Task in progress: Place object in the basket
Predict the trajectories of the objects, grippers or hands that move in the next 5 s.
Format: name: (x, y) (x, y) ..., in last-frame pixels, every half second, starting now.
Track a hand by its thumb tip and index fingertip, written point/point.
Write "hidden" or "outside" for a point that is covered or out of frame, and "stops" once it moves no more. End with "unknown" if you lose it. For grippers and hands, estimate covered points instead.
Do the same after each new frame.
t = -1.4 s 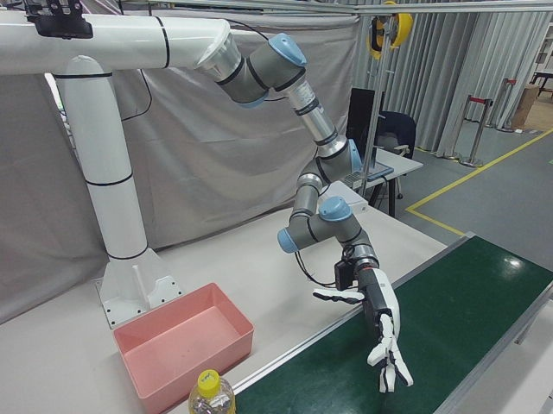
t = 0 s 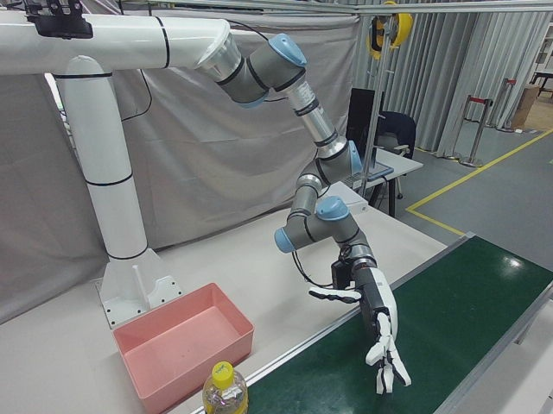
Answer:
plastic bottle with yellow cap: (226, 407) (231, 405) (236, 402) (241, 399) (245, 397) (250, 394) (254, 391) (258, 389) (262, 386) (263, 379) (259, 365)
white five-fingered robot hand: (310, 291)/(367, 362) (296, 295)/(350, 369) (282, 300)/(333, 378) (269, 308)/(317, 389) (257, 317)/(302, 401) (246, 324)/(288, 411) (240, 330)/(282, 412) (235, 334)/(276, 412) (231, 335)/(270, 412) (229, 345)/(260, 406) (232, 365)/(242, 383)

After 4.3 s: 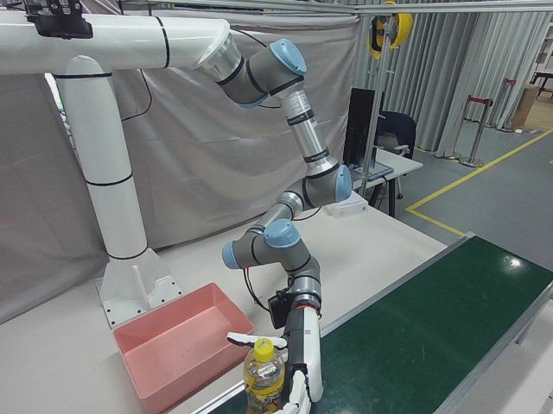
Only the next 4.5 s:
plastic bottle with yellow cap: (264, 384) (260, 370) (255, 347) (249, 320) (238, 307) (221, 313) (204, 318) (201, 321) (217, 318) (218, 318)
white five-fingered robot hand: (228, 336)/(266, 412) (232, 361)/(248, 392) (229, 347)/(238, 364) (225, 319)/(232, 335) (213, 300)/(219, 322) (192, 295)/(197, 330) (171, 289)/(175, 337) (159, 281)/(160, 346) (162, 272)/(157, 357) (160, 272)/(150, 352)

